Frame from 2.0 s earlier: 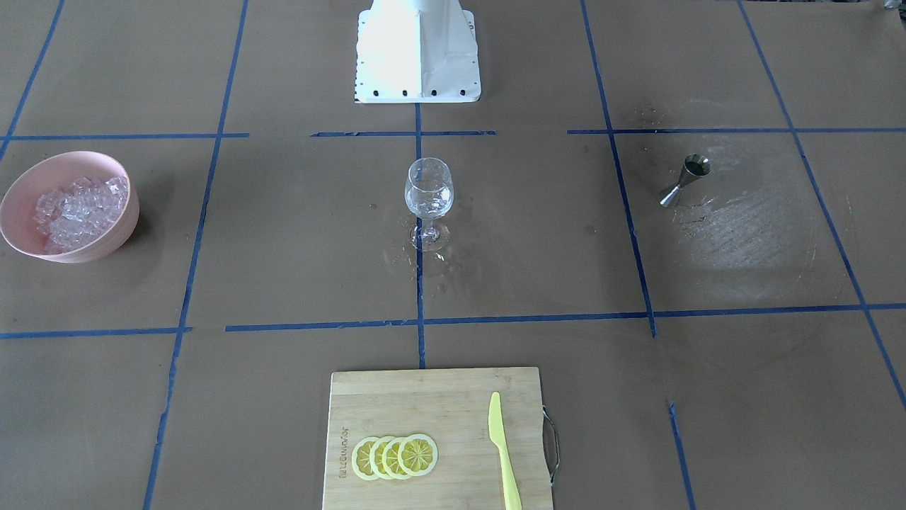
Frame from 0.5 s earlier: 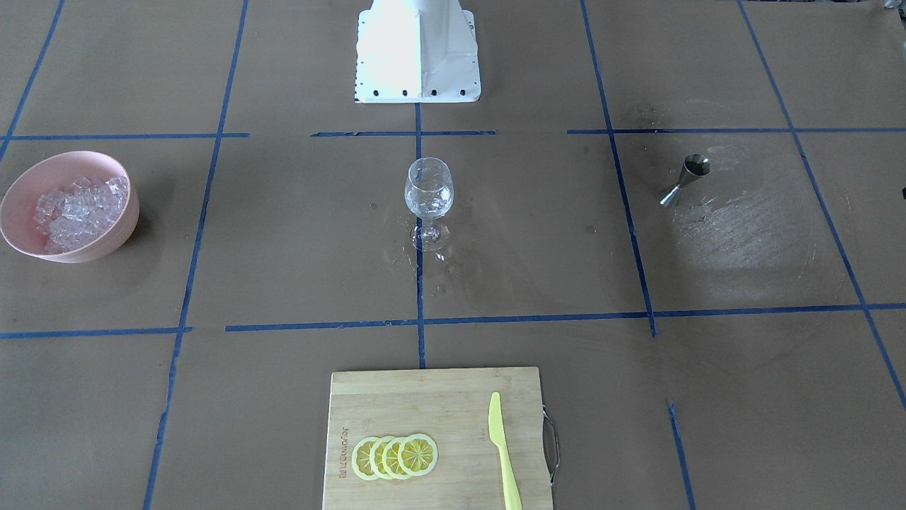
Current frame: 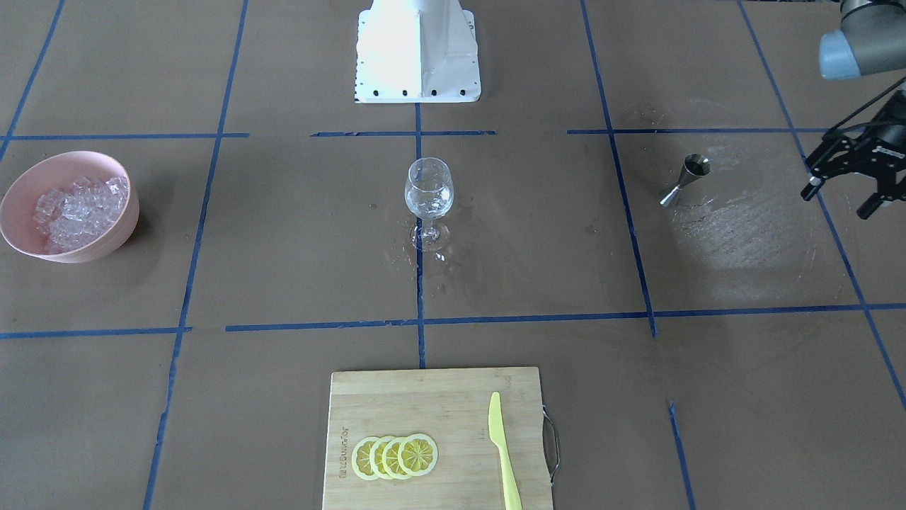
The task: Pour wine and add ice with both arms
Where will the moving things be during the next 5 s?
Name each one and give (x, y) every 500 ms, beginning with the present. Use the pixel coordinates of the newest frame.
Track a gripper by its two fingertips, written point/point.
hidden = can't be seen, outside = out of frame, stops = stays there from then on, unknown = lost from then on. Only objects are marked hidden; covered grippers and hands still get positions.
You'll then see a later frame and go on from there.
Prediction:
robot's left gripper: (863, 217)/(809, 199) (777, 180)/(728, 167) (763, 171)/(713, 164) (740, 159)/(692, 152) (725, 135)/(681, 122) (704, 135)/(664, 123) (704, 150)/(662, 142) (701, 160)/(658, 157) (713, 168)/(669, 167) (715, 173)/(670, 172) (712, 182)/(668, 181)

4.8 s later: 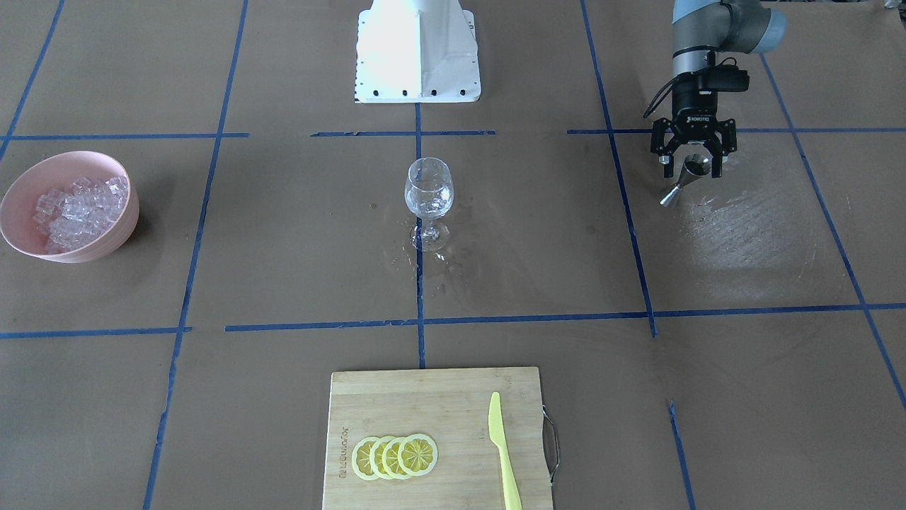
steel jigger: (685, 180) (685, 180) (685, 180) (687, 179) (678, 176) (616, 161) (558, 151) (511, 152) (488, 157) (479, 164) (469, 171)
robot's left gripper: (715, 178)/(670, 177) (705, 188)/(662, 188) (698, 194)/(665, 194) (689, 197)/(675, 197) (690, 194)/(680, 194) (640, 180)/(629, 179) (553, 166)/(540, 164) (511, 165)/(497, 162) (489, 185)/(477, 184) (484, 189)/(474, 189) (476, 189)/(468, 189)

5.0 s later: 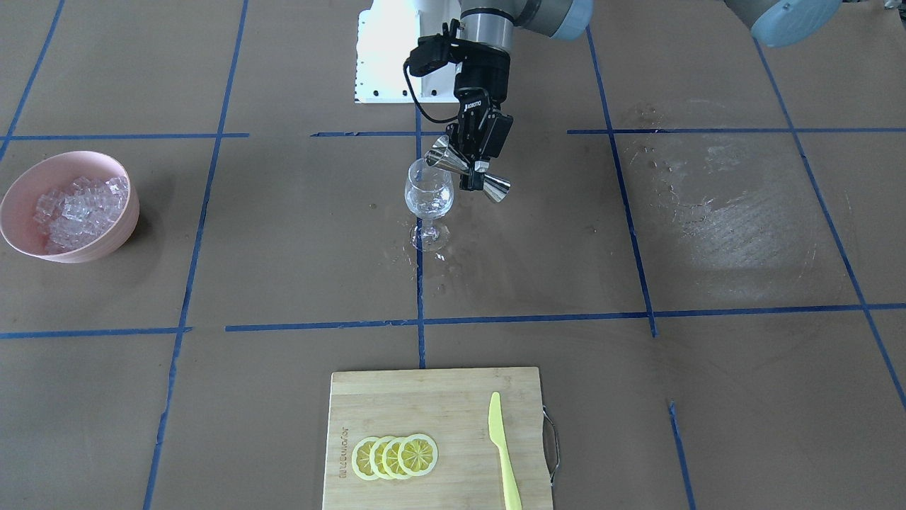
steel jigger: (469, 171) (472, 172) (473, 170) (472, 167) (472, 163) (473, 161) (490, 159) (514, 159) (545, 163) (576, 166) (619, 168)
robot's left gripper: (475, 189)/(468, 189) (476, 192)/(471, 192) (484, 186)/(482, 186) (477, 183)/(476, 182) (476, 182)/(475, 181) (476, 177)/(473, 176) (502, 181)/(493, 181) (517, 174)/(505, 173) (549, 184)/(536, 184) (586, 188)/(573, 189) (621, 184)/(610, 185)

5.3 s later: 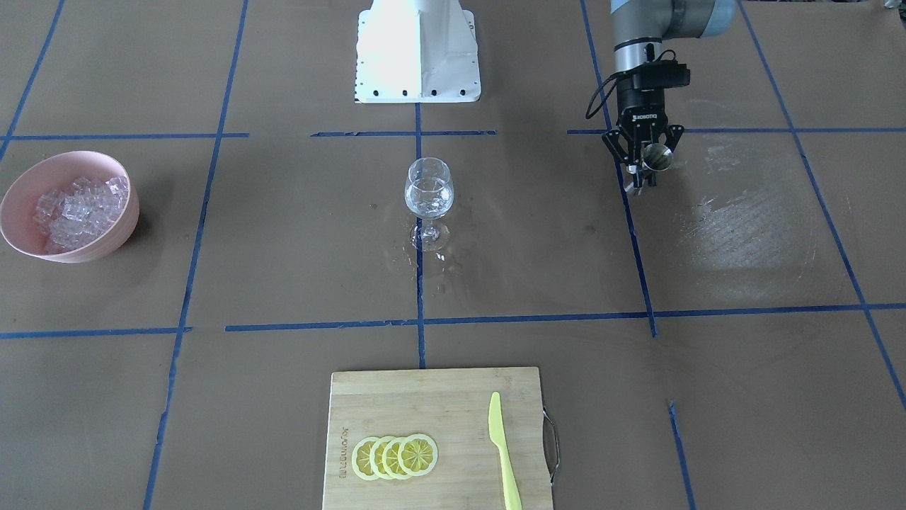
steel jigger: (648, 169) (673, 173) (697, 177) (713, 179) (704, 177) stops
robot's left gripper: (655, 188)/(644, 189) (707, 199)/(697, 199) (715, 199)/(704, 200) (714, 197)/(704, 197) (702, 196)/(692, 196) (700, 195)/(690, 195) (716, 188)/(673, 188) (705, 180)/(661, 178) (713, 167)/(668, 163) (730, 150)/(685, 145) (786, 162)/(736, 159)

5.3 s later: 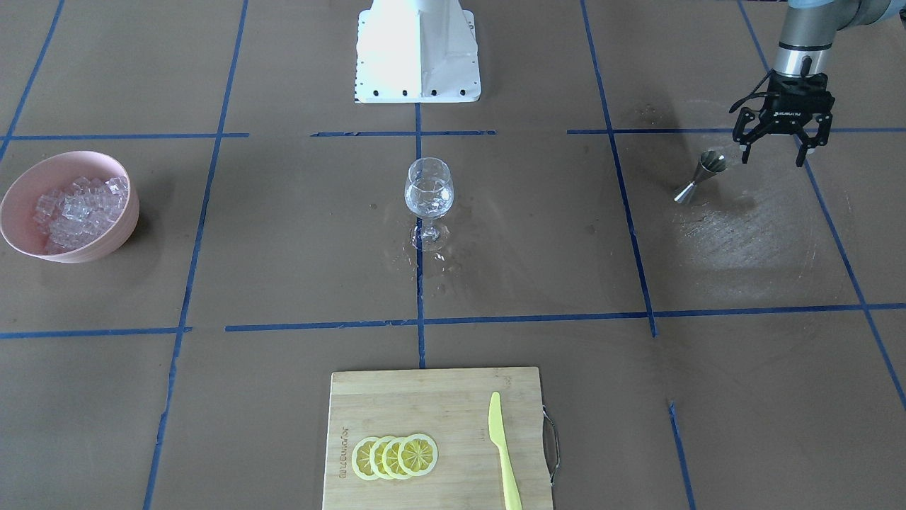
clear ice cube: (82, 210) (82, 210) (82, 210) (82, 210) (82, 210) (85, 209) (89, 208) (93, 207) (200, 202) (305, 181) (407, 157)
robot's left gripper: (812, 173)/(760, 169) (892, 194)/(833, 189) outside/(862, 199) outside/(871, 216) outside/(871, 217) outside/(871, 216) outside/(871, 216) outside/(870, 212) outside outside outside
robot's right gripper: outside (28, 212)/outside (67, 191)/(6, 204) (88, 188)/(34, 194) (98, 203)/(48, 205) (96, 212)/(67, 213) (92, 209)/(77, 210) (105, 201)/(89, 204) (198, 206)/(183, 208) (354, 176)/(338, 178) (424, 158)/(408, 160)

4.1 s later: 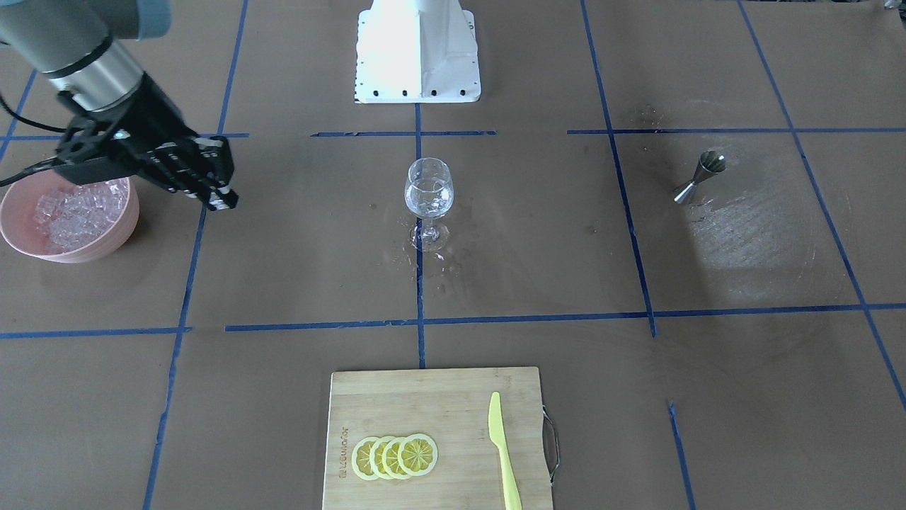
clear ice cube: (221, 201) (323, 177) (417, 157) (425, 182) (429, 195) stops
robot's right gripper: (230, 202)/(215, 204) (371, 172)/(355, 174) (431, 157)/(415, 159) (443, 158)/(423, 160) (417, 163)/(362, 168) (222, 212)/(161, 219) outside outside outside outside outside

